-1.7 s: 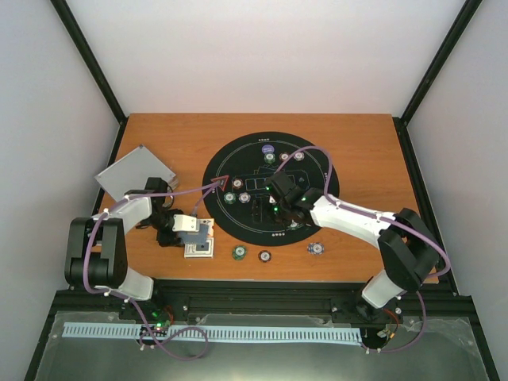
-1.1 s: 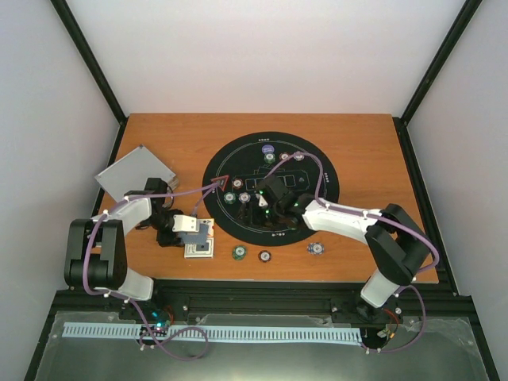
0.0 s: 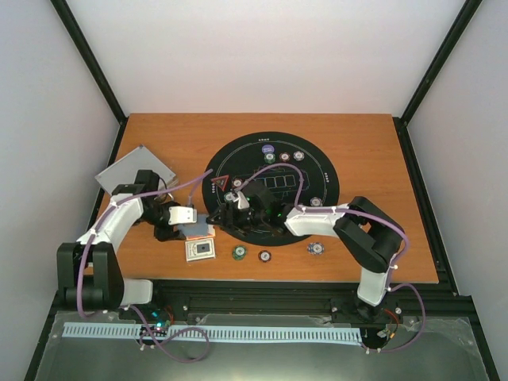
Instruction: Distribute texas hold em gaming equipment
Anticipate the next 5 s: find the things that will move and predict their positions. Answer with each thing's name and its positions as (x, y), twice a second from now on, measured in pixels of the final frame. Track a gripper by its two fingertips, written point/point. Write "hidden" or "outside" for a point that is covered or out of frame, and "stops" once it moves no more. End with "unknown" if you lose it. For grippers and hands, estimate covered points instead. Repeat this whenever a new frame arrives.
deck of blue-backed cards: (193, 225) (192, 228) (190, 229) (187, 232) (186, 235) (184, 237) (183, 235) (183, 233) (183, 234) stops
blue-backed playing card: (194, 225) (192, 228) (191, 228) (189, 231) (187, 234) (185, 236) (185, 234) (185, 232) (186, 233) (189, 235) (196, 232)
robot's left gripper: (184, 221)/(184, 238) (184, 223)/(184, 240) (184, 217)/(185, 243) (190, 220)/(189, 249) (191, 229)/(188, 254) (188, 231)/(187, 251) (186, 229)/(185, 249) (186, 227)/(186, 246) (186, 229)/(186, 248) (185, 231)/(184, 250) (184, 233)/(184, 251)
robot's right gripper: (206, 221)/(219, 228) (194, 226)/(204, 233) (191, 226)/(193, 228) (189, 230)/(192, 232) (187, 232)/(189, 234) (185, 235)/(187, 236) (184, 234)/(186, 235) (185, 232)/(188, 233) (186, 232)/(193, 235) (189, 233)/(198, 237) (196, 232)/(198, 232)

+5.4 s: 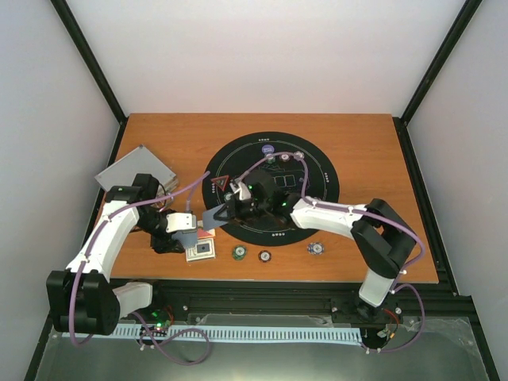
blue-backed playing card: (216, 217) (224, 179) (217, 175) stops
blue-backed playing card: (184, 237) (184, 237) (184, 237) (184, 237) (184, 236) (185, 235) (186, 234) (188, 232) (193, 230) (200, 225) (218, 210)
robot's right gripper: (214, 217)/(215, 217) (222, 177)/(223, 178) (214, 173)/(218, 175) (224, 166)/(236, 170) (213, 219)/(225, 223) (196, 232)/(207, 236) (183, 233)/(194, 238) (178, 233)/(187, 239) (190, 232)/(193, 234) (201, 223)/(201, 224) (246, 175)/(246, 175)

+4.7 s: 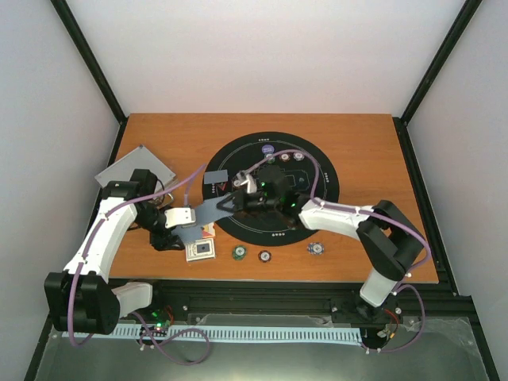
blue-backed playing card: (214, 210) (221, 210) (228, 211) (236, 212) (219, 217) (207, 220) (201, 220) stops
robot's right gripper: (217, 206)/(218, 207) (249, 168)/(249, 168) (232, 202)/(232, 202) (242, 206)/(242, 206) (222, 214)/(222, 215) (207, 218)/(207, 218) (199, 219)/(199, 219) (206, 221)/(207, 221) stops

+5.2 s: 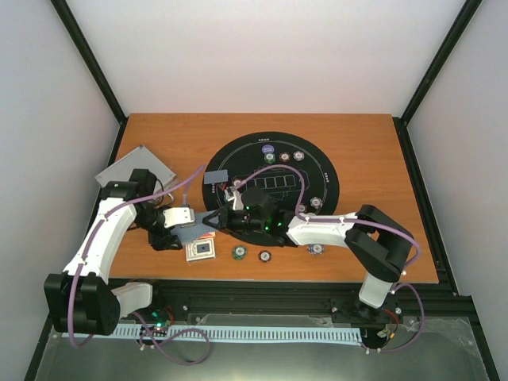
blue-backed playing card: (202, 223) (202, 224) (204, 224) (206, 225) (201, 227) (196, 231) stops
robot's right gripper: (203, 221)/(203, 221) (203, 223)/(203, 223) (203, 223)/(204, 223) (208, 224)/(208, 224) (199, 226)/(200, 226) (193, 230)/(193, 230) (195, 234)/(203, 236) (193, 230)/(200, 231) (195, 230)/(209, 231) (202, 236)/(216, 238) (206, 236)/(215, 238)

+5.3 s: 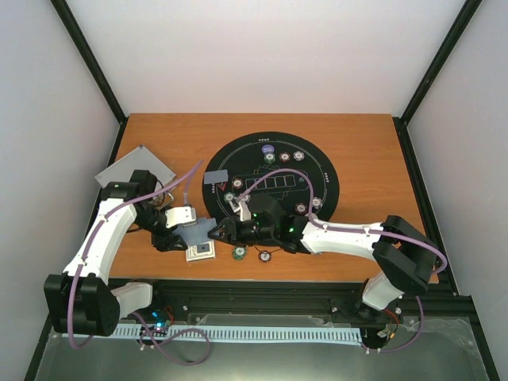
blue-backed playing card: (200, 231) (200, 231) (201, 231) (202, 232) (202, 232) (203, 232) (206, 234) (207, 233) (209, 230) (218, 217) (259, 160)
robot's right gripper: (209, 234)/(216, 237) (210, 233)/(215, 235) (213, 233)/(215, 234) (216, 234)/(217, 234) (217, 233)/(218, 233) (217, 233)/(219, 233) (220, 236)/(221, 236) (223, 236)/(223, 236) (223, 233)/(223, 233) (232, 221)/(232, 222) (270, 154)/(271, 154)

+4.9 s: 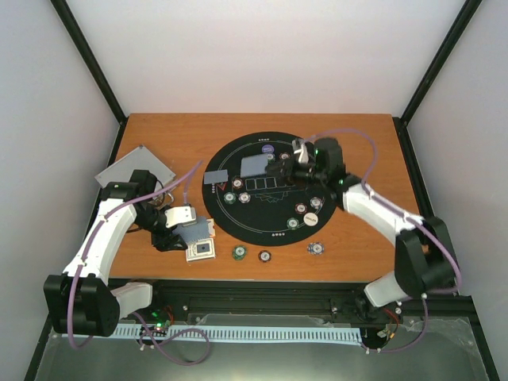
blue-backed playing card: (256, 165) (275, 137) (275, 141) stops
red diamonds playing card: (194, 229) (194, 229) (193, 229) (192, 231) (192, 232) (192, 232) (192, 232) (197, 236) (214, 254) (226, 267) (226, 267)
robot's right gripper: (266, 168)/(266, 169) (281, 138)/(282, 138) (284, 144)/(290, 149) (260, 164)/(274, 173) (212, 225)/(227, 229) (193, 230)/(207, 234) (191, 232)/(203, 236) (195, 230)/(205, 233) (195, 229)/(206, 230) (199, 230)/(213, 232) (191, 231)/(204, 234)

